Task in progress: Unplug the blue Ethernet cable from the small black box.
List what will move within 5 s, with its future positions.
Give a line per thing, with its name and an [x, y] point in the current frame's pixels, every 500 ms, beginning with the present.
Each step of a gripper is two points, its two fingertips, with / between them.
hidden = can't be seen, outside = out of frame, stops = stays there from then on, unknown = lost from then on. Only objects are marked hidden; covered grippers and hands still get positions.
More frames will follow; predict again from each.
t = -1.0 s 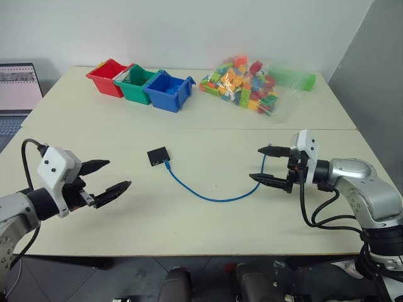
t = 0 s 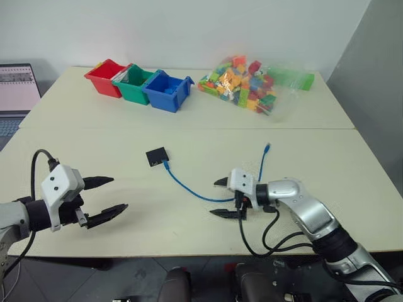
small black box: [157, 157] [157, 157] [157, 157] [192, 172] [191, 172] [190, 172] [188, 166] [181, 170] [176, 178] [174, 180] [175, 186]
blue Ethernet cable: [222, 192] [222, 192] [228, 186] [268, 180] [266, 181] [264, 181] [264, 178] [259, 173] [253, 174] stops
left gripper: [115, 179]/[128, 205] [112, 180]/[125, 206] [123, 174]/[134, 202] [141, 173]/[150, 200] [140, 171]/[149, 197] [136, 169]/[146, 194] [144, 167]/[153, 182] [158, 170]/[164, 180] [172, 173]/[176, 182] [174, 176]/[177, 182] [176, 181]/[179, 189]
right gripper: [213, 183]/[210, 211] [201, 181]/[195, 199] [207, 186]/[206, 188] [254, 187]/[253, 191] [234, 179]/[230, 188] [211, 169]/[203, 180] [206, 163]/[203, 169] [199, 162]/[198, 167] [193, 165]/[193, 171] [192, 165]/[192, 174] [194, 170]/[194, 190]

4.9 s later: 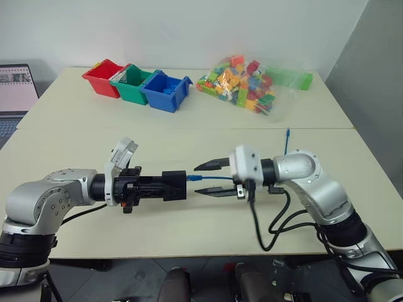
small black box: [174, 186] [176, 186] [176, 186] [177, 188] [178, 189] [168, 187] [156, 184] [145, 169] [135, 154] [131, 150] [130, 151]
blue Ethernet cable: [253, 176] [253, 178] [253, 178] [254, 178] [255, 178] [267, 168] [285, 155] [289, 153] [293, 152] stops
left gripper: [176, 181]/[178, 189] [178, 182]/[180, 189] [178, 181]/[180, 189] [178, 183]/[181, 191] [179, 184]/[182, 192] [170, 183]/[172, 190] [157, 180]/[159, 187] [146, 165]/[150, 172] [135, 150]/[141, 156] [126, 149]/[138, 155] [114, 157]/[136, 165]
right gripper: [193, 169]/[194, 191] [198, 174]/[195, 187] [192, 173]/[189, 185] [191, 176]/[189, 181] [192, 176]/[191, 181] [206, 166]/[205, 170] [227, 150]/[226, 153] [220, 144]/[217, 150] [213, 137]/[208, 147] [210, 143]/[204, 155] [212, 147]/[207, 159]

